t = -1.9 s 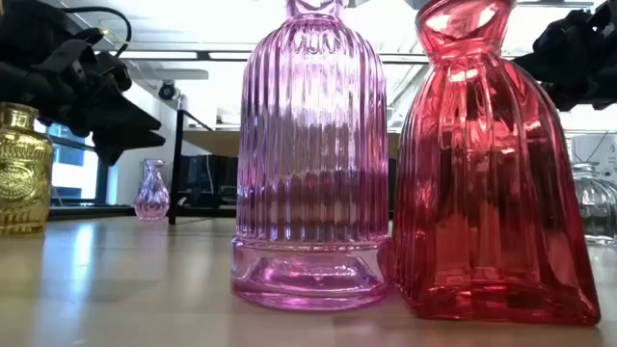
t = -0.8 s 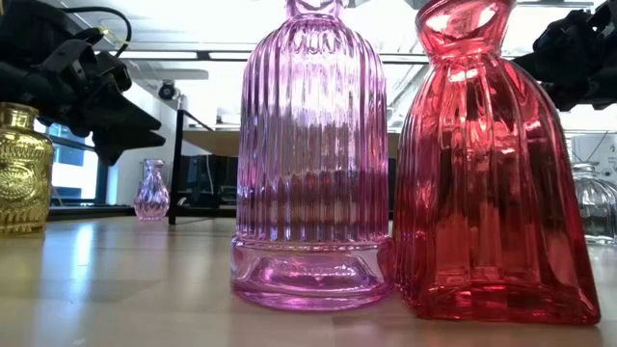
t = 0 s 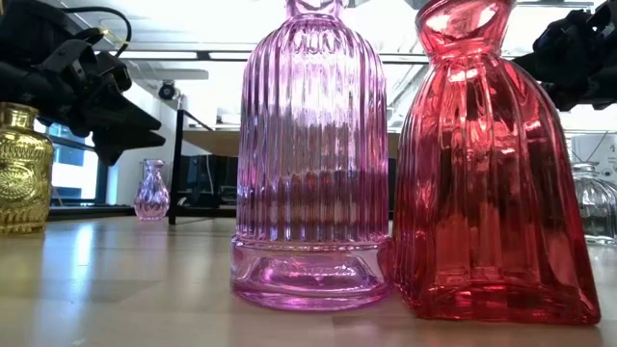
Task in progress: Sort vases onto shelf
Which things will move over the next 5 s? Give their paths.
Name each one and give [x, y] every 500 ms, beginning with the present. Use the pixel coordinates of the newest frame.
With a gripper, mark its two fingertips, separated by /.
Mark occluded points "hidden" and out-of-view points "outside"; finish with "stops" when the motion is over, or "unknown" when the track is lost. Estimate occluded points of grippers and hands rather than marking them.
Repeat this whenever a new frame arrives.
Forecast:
robot's right gripper: [495, 74]/[477, 98] [495, 74]/[477, 98] [495, 74]/[477, 98] [495, 74]/[477, 98] [495, 74]/[477, 97] [495, 74]/[477, 97] [495, 74]/[476, 97] [489, 74]/[474, 99] [489, 74]/[474, 99] [494, 37]/[485, 67] [487, 36]/[488, 52]

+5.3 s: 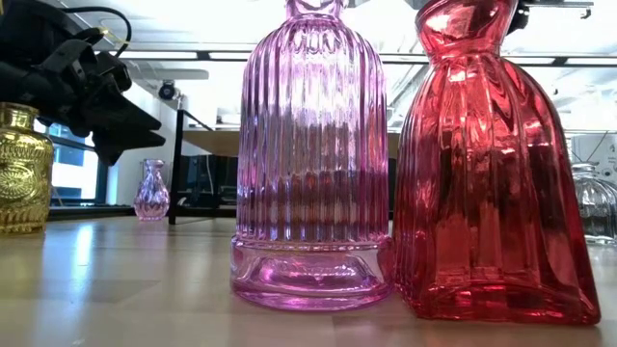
robot's right gripper: [470, 41]/[473, 53] [484, 106]/[492, 113] [485, 147]/[495, 153] [482, 163]/[491, 168] [486, 164]/[493, 167] [484, 156]/[490, 160] [486, 157]/[491, 160] [488, 167]/[493, 170] [488, 178]/[493, 179] [492, 177]/[493, 177] [502, 170]/[502, 170]

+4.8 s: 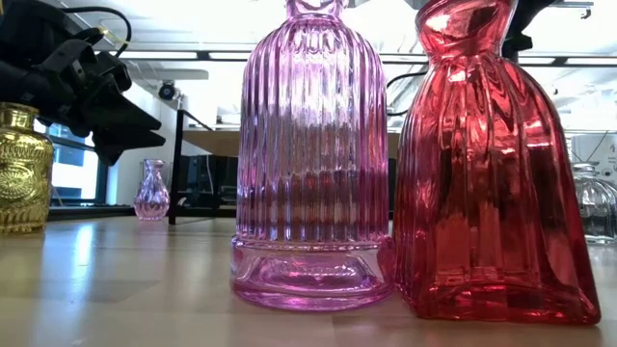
robot's right gripper: [498, 174]/[498, 174] [507, 154]/[507, 154] [478, 96]/[478, 96] [441, 60]/[442, 60] [403, 71]/[403, 72] [391, 88]/[391, 88] [391, 94]/[391, 94] [389, 101]/[389, 101] stops

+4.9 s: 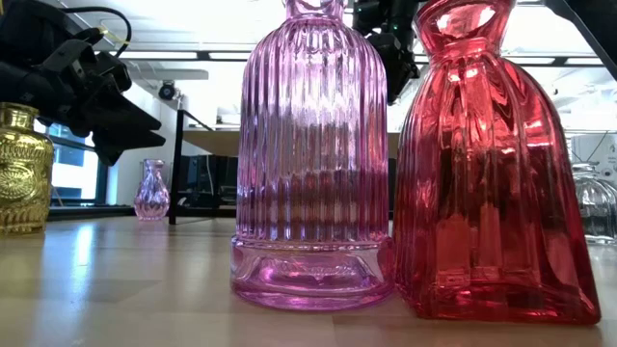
robot's right gripper: [388, 100]/[390, 102] [384, 102]/[387, 104] [386, 102]/[389, 104] [385, 101]/[390, 104] [381, 90]/[385, 94] [382, 66]/[386, 70] [371, 39]/[373, 46] [373, 0]/[373, 11] [363, 22]/[364, 31] [335, 57]/[337, 63] [350, 93]/[350, 98]

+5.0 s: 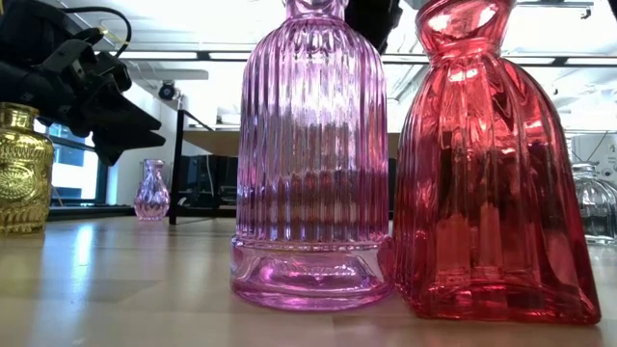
robot's right gripper: [350, 93]/[350, 98] [354, 127]/[354, 133] [336, 138]/[338, 143] [338, 156]/[339, 160] [342, 158]/[342, 159] [354, 151]/[354, 151] [351, 103]/[351, 103] [350, 34]/[350, 34] [350, 58]/[350, 58] [348, 82]/[348, 82] [346, 89]/[346, 89]

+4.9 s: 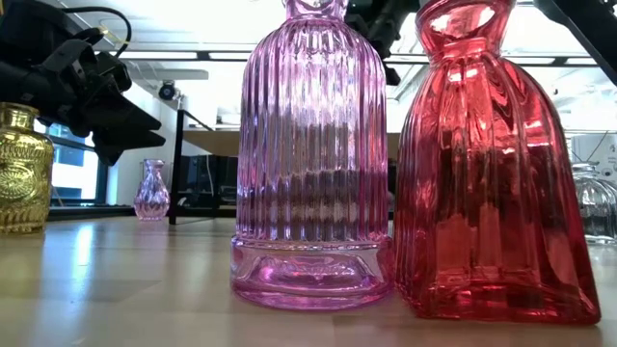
robot's right gripper: [349, 86]/[349, 86] [347, 97]/[347, 97] [349, 99]/[350, 99] [347, 99]/[349, 101] [346, 102]/[348, 104] [344, 100]/[349, 106] [347, 95]/[352, 100] [356, 74]/[361, 80] [362, 55]/[366, 62] [358, 36]/[361, 43] [338, 37]/[341, 46]

